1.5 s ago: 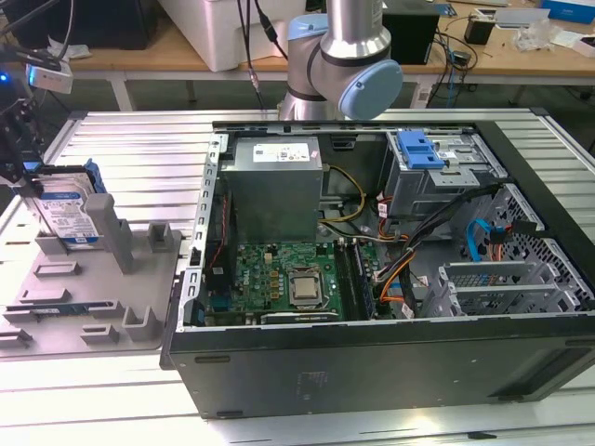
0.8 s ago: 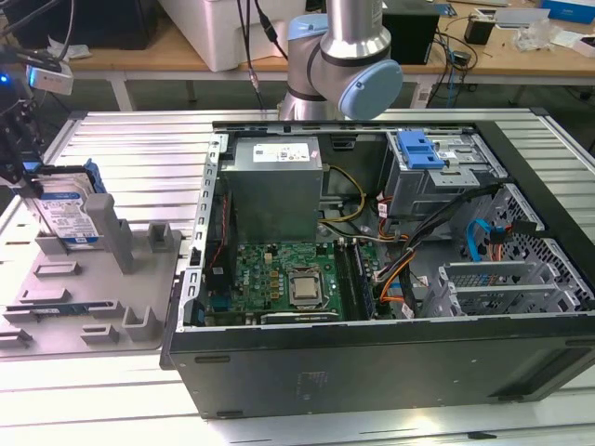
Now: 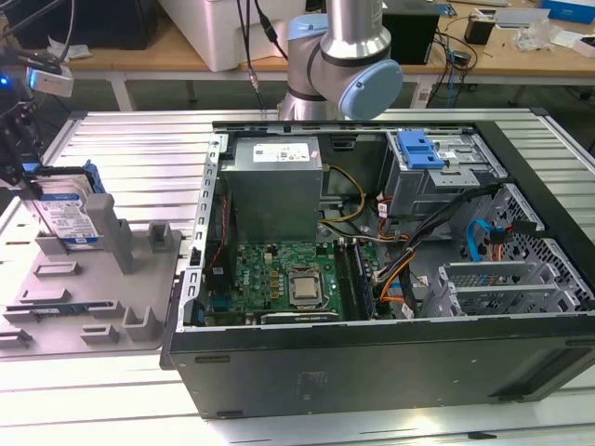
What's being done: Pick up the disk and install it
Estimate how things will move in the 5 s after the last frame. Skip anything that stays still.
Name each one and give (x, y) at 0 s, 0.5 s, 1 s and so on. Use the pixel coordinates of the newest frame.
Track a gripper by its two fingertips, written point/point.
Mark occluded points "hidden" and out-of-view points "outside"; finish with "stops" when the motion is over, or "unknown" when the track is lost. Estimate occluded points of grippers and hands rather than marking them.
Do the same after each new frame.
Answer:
hard drive in blue caddy: (70, 208) (69, 208) (69, 209) (69, 209) (69, 209) (68, 209) (68, 208) (67, 206) (66, 204) (63, 201) (60, 196)
gripper: (38, 188)/(28, 204) (38, 189)/(28, 204) (38, 189)/(28, 205) (38, 190)/(28, 206) (37, 193)/(28, 206) (37, 193)/(28, 206) (36, 191)/(27, 205) (35, 190)/(26, 203) (34, 187)/(24, 200) (31, 183)/(22, 197) (28, 179)/(19, 193)

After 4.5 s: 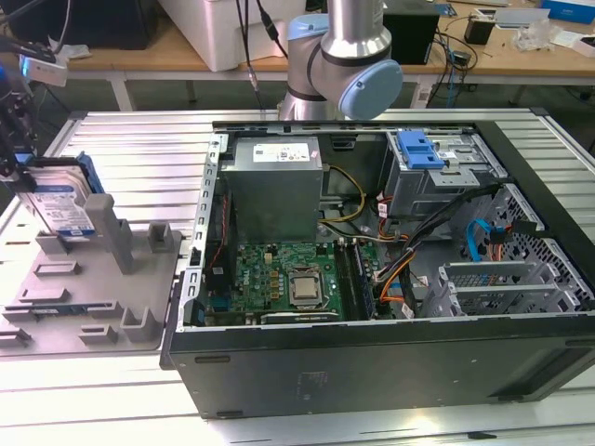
hard drive in blue caddy: (63, 201) (60, 196) (57, 192) (54, 188) (51, 184) (48, 180) (43, 173) (38, 166) (33, 160) (29, 154) (24, 145)
gripper: (31, 183)/(22, 197) (28, 179)/(19, 193) (25, 175)/(15, 188) (22, 170)/(11, 183) (19, 165)/(8, 179) (14, 160)/(4, 173) (9, 153)/outside (3, 144)/outside outside outside outside

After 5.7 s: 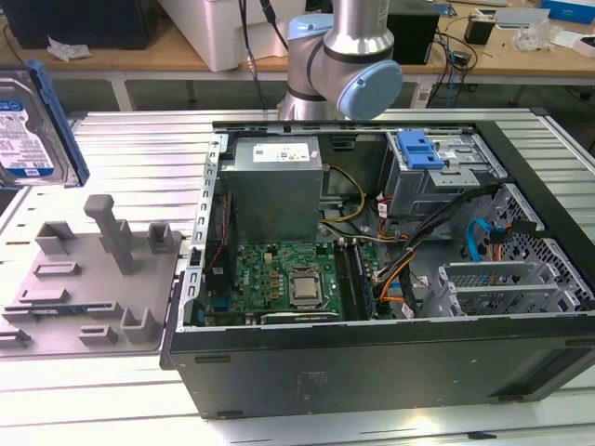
hard drive in blue caddy: (14, 128) (11, 115) (8, 102) (5, 89) (4, 82) (5, 83) (5, 83) (9, 84) (18, 86) (28, 89) (41, 92)

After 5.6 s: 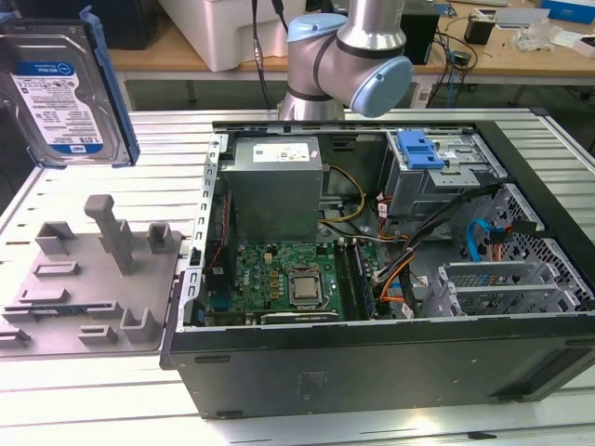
hard drive in blue caddy: (60, 95) (77, 98) (92, 101) (107, 103) (120, 107) (134, 110) (149, 114) (165, 117) (180, 122) (197, 126) (212, 130)
gripper: (9, 63)/outside (27, 66)/(12, 79) (43, 68)/(29, 82) (62, 71)/(49, 86) (75, 74)/(64, 89) (91, 77)/(80, 92) (105, 81)/(95, 97) (119, 84)/(110, 101) (134, 88)/(126, 105) (148, 91)/(141, 110) (163, 96)/(156, 115)

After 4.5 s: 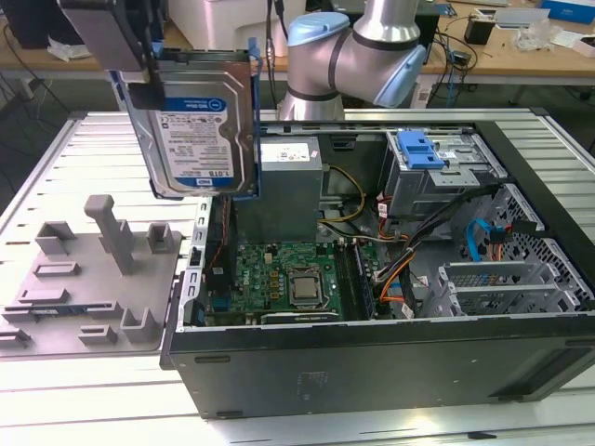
hard drive in blue caddy: (197, 126) (212, 130) (229, 136) (251, 143) (278, 151) (299, 156) (335, 164) (364, 169) (380, 172) (396, 176) (412, 179)
gripper: (148, 91)/(141, 110) (163, 96)/(156, 115) (180, 100)/(174, 120) (199, 105)/(194, 126) (227, 113)/(224, 134) (257, 119)/(256, 142) (288, 125)/(290, 149) (319, 130)/(321, 155) (356, 136)/(361, 162) (377, 140)/(384, 166) (378, 140)/(385, 166)

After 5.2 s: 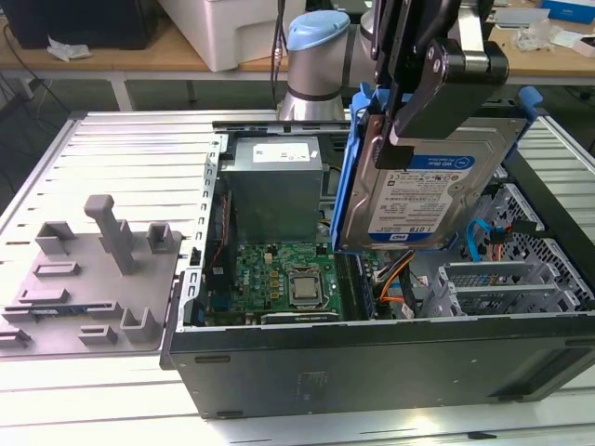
hard drive in blue caddy: (418, 180) (424, 180) (430, 180) (435, 179) (443, 179) (454, 180) (469, 180) (484, 181) (498, 182) (513, 183) (522, 184)
gripper: (378, 140)/(385, 166) (379, 140)/(386, 166) (382, 140)/(389, 166) (389, 140)/(396, 166) (401, 139)/(410, 165) (413, 139)/(422, 165) (430, 140)/(440, 166) (445, 141)/(456, 167) (464, 142)/(477, 168) (481, 143)/(495, 169) (495, 143)/(510, 169)

